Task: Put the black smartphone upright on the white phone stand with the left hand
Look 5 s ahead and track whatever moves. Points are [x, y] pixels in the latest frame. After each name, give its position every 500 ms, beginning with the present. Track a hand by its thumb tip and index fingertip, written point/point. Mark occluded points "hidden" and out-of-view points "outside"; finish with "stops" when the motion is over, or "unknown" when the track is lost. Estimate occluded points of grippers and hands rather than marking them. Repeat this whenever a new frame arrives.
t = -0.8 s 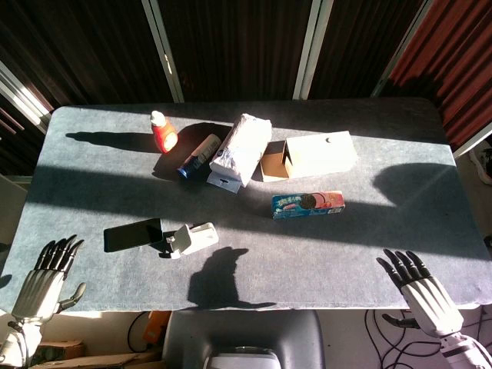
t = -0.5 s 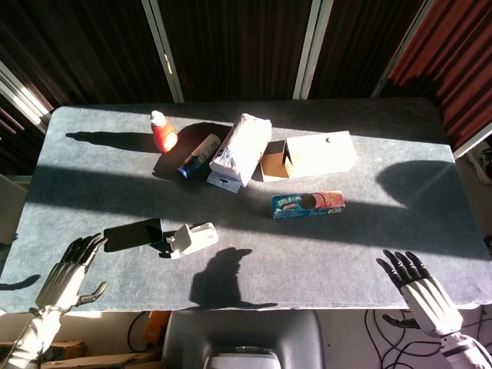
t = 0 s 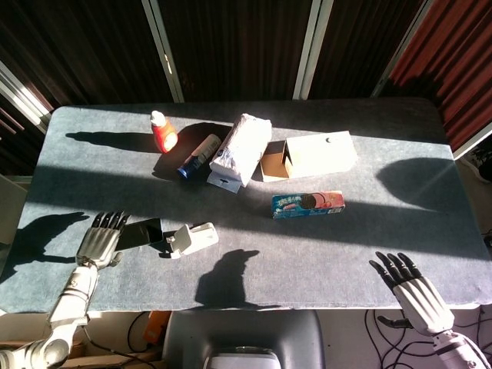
black smartphone: [133, 235] [133, 235] [131, 234] [129, 233] [128, 230] [130, 221] [130, 221] [161, 231] [175, 228] [181, 229] [182, 230]
left robot hand: [121, 254]/[128, 215] [139, 248]/[148, 214] [139, 247]/[145, 216] [137, 245]/[142, 217] [136, 243]/[139, 214] [138, 237]/[136, 205] [136, 237]/[131, 206] [167, 246]/[161, 214] [181, 241]/[175, 209] [189, 242]/[182, 210] [191, 243]/[183, 212]

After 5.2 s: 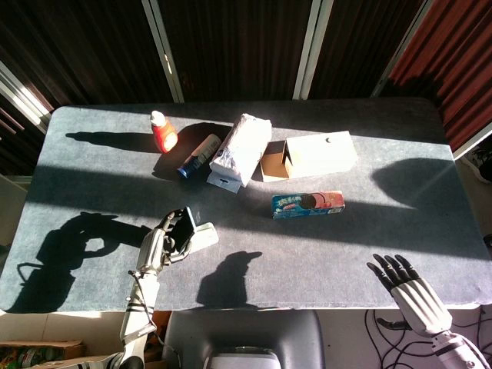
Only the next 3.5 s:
left robot hand: [191, 243]/[182, 213] [189, 244]/[181, 215] [189, 244]/[180, 215] [191, 248]/[184, 220] [191, 249]/[183, 219] [192, 249]/[181, 213] [179, 253]/[169, 213] [113, 263]/[109, 221]

